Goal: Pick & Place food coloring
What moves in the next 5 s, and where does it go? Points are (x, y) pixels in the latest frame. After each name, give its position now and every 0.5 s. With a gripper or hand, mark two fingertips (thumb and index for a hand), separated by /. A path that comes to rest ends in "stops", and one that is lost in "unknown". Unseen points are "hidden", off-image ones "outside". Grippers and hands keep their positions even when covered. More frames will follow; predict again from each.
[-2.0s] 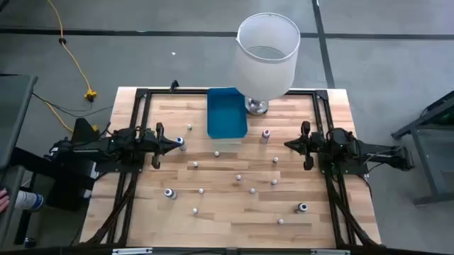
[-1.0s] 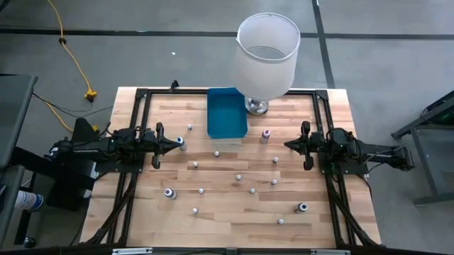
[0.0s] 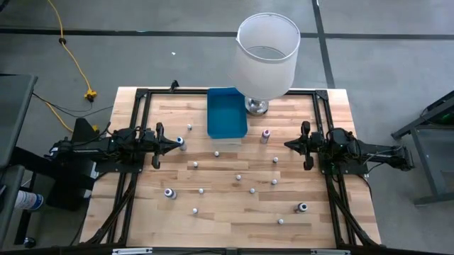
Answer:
robot's left gripper: (180, 145)/(180, 145) (180, 145)/(180, 145) (180, 145)/(180, 145) (180, 145)/(180, 145) (180, 145)/(180, 145) (180, 145)/(180, 145) (180, 144)/(180, 144) (178, 143)/(178, 143) (173, 140)/(173, 140) (165, 129)/(165, 129) (169, 118)/(170, 121)

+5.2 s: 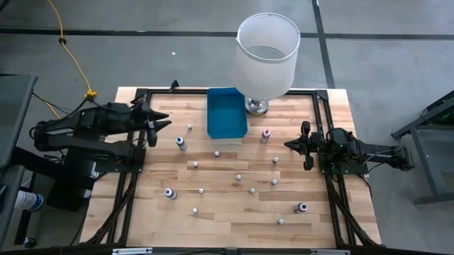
blue food coloring bottle: (182, 144) (182, 144) (182, 144) (182, 144) hidden hidden hidden hidden hidden (201, 127) hidden
robot's left gripper: (169, 114)/(172, 120) (160, 113)/(166, 121) (166, 121)/(168, 131) (173, 125)/(176, 135) (178, 133)/(184, 141) (177, 136)/(183, 144) (178, 137)/(183, 143) (179, 138)/(182, 142) (181, 135)/(183, 139) (194, 122)/(194, 127) (201, 121)/(198, 125)

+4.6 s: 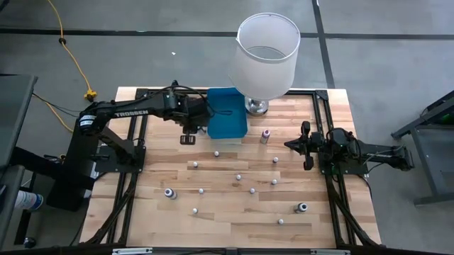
blue food coloring bottle: (201, 127) hidden hidden (211, 129) stops
robot's left gripper: (197, 121)/(197, 126) (204, 120)/(201, 124) (212, 121)/(209, 125) (210, 124)/(207, 128) (210, 122)/(207, 127) (211, 119)/(208, 127) (211, 116)/(209, 124) (190, 124)/(192, 132) (182, 121)/(187, 127) (187, 121)/(192, 126) (189, 123)/(193, 128)

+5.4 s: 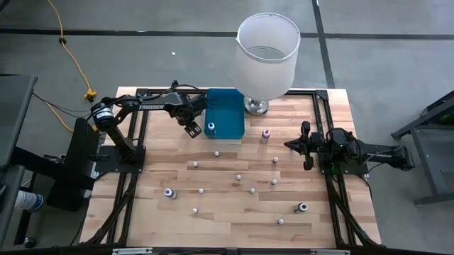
human hand: outside outside outside outside (171, 251)/(175, 247) (184, 234)/(189, 230) (194, 223)/(200, 220) (198, 221)/(204, 219) (203, 220)/(208, 217) stops
robot's left gripper: (187, 122)/(191, 127) (188, 122)/(192, 128) (189, 124)/(191, 127) (190, 121)/(191, 123) (199, 102)/(200, 103) (210, 96)/(212, 97) (214, 95)/(216, 95) (211, 94)/(213, 94) stops

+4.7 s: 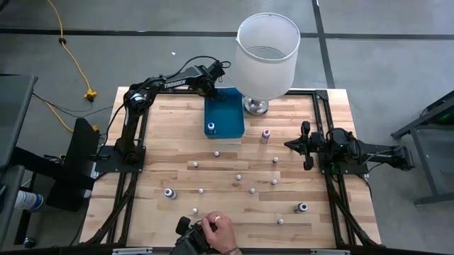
human hand: (204, 220)/(209, 217) (204, 220)/(209, 217) (201, 217)/(206, 215) (167, 231)/(173, 227) outside outside outside outside outside outside outside
robot's left gripper: (210, 95)/(213, 96) (209, 95)/(213, 97) (212, 86)/(216, 87) (193, 84)/(197, 86) (169, 108)/(173, 110) (154, 141)/(157, 144) (150, 159)/(150, 164) (154, 174)/(152, 182) (169, 183)/(163, 197) (172, 183)/(168, 197) (165, 188)/(170, 199)

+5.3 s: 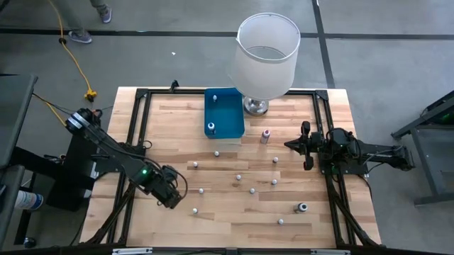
purple food coloring bottle: hidden hidden hidden hidden (172, 191) (175, 191) (182, 167) (187, 140) (190, 114) hidden hidden
robot's left gripper: (163, 189)/(172, 198) (165, 188)/(174, 195) (166, 191)/(171, 194) (167, 192)/(171, 195) (166, 187)/(169, 191) (167, 184)/(168, 190) (175, 161)/(177, 166) (180, 130)/(181, 136) (184, 108)/(186, 113) (194, 92)/(197, 96) (211, 86)/(215, 88)

